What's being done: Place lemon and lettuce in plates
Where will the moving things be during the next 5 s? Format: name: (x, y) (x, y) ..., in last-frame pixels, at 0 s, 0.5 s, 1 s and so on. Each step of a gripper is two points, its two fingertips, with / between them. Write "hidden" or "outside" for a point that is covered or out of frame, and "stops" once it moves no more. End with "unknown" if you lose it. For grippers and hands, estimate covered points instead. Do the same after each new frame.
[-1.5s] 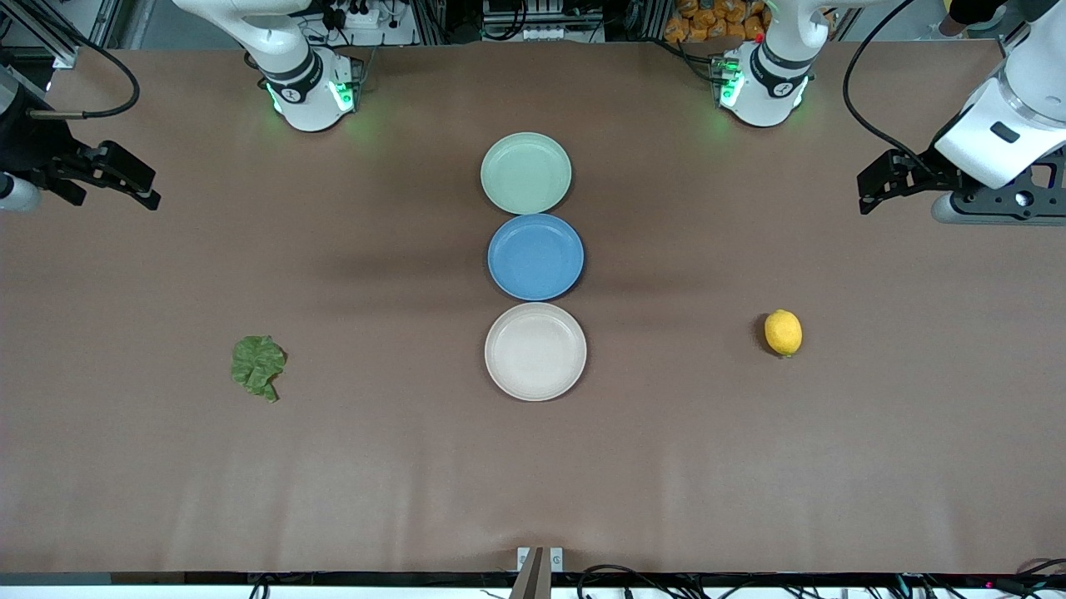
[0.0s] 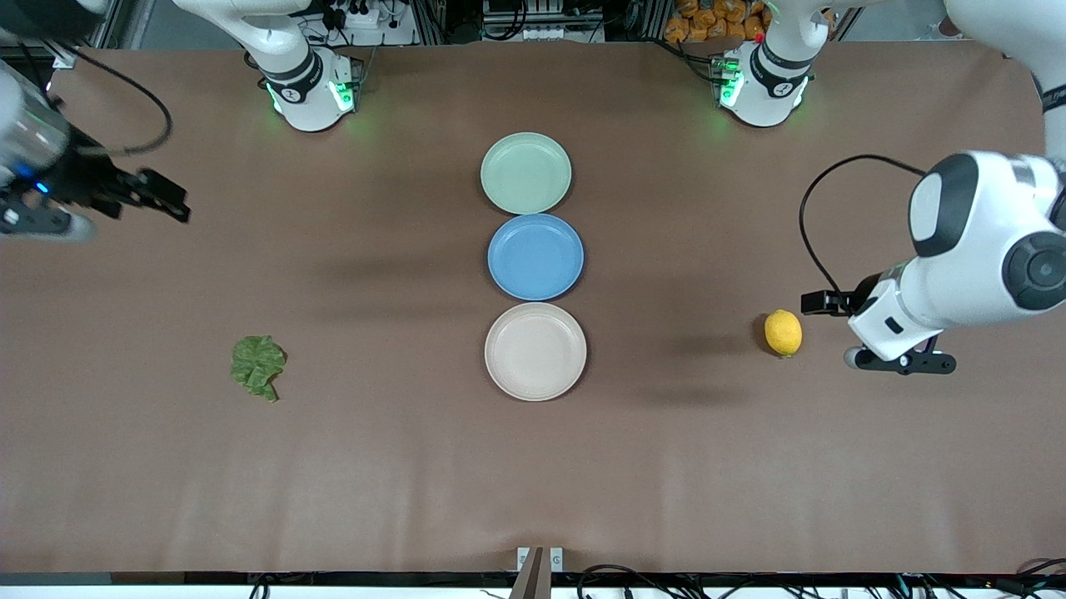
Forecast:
yellow lemon: (783, 333) (783, 333) (783, 333) (782, 334) (775, 345) (753, 362) (699, 366) (639, 362) (590, 361) (548, 359) (548, 358)
green lettuce leaf: (258, 364) (258, 364) (258, 364) (258, 364) (258, 365) (255, 367) (255, 362) (284, 327) (348, 271) (413, 219) (485, 186)
robot's left gripper: (807, 309)/(863, 312) (783, 322)/(831, 323) (769, 319)/(815, 321) (759, 332)/(799, 334) (757, 338)/(789, 340) (733, 367)/(768, 368) (679, 367)/(714, 364) (602, 364)/(636, 358) (540, 362)/(571, 356) (524, 363)/(556, 357) (531, 376)/(572, 367)
robot's right gripper: (122, 212)/(184, 216) (192, 289)/(242, 293) (199, 344)/(244, 348) (205, 362)/(247, 368) (220, 364)/(259, 371) (236, 370)/(261, 374) (253, 368)/(255, 368) (265, 335)/(267, 335) (306, 273)/(308, 273) (421, 205)/(423, 206) (513, 152)/(514, 153)

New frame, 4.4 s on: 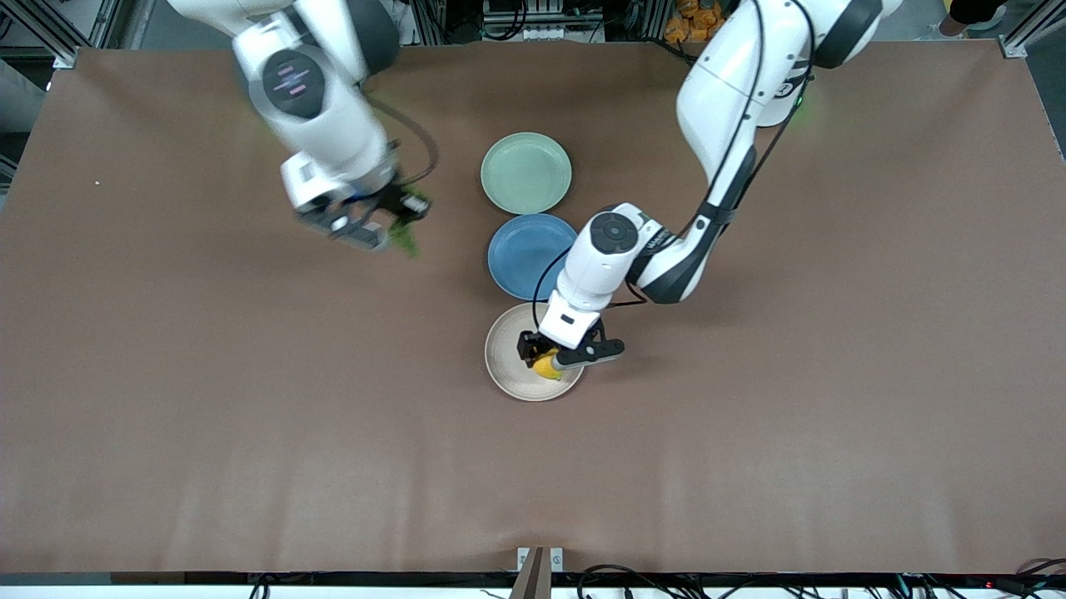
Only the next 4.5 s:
green lettuce leaf: (403, 223) (476, 191) (527, 173) (527, 181) (522, 176) stops
robot's left gripper: (526, 364)/(557, 358) (525, 371)/(567, 362) (605, 416)/(649, 401) (663, 409)/(711, 397) (701, 394)/(751, 383) (770, 332)/(823, 325) (831, 286)/(887, 281) (866, 274)/(927, 268) (892, 231)/(961, 227) (904, 232)/(975, 228)
robot's right gripper: (405, 215)/(407, 216) (505, 155)/(507, 155) (533, 162)/(534, 163) (530, 173)/(535, 175) (528, 159)/(559, 170) (485, 138)/(530, 154) (404, 153)/(459, 168) (238, 218)/(300, 225) (111, 243)/(174, 243) (72, 247)/(136, 245)

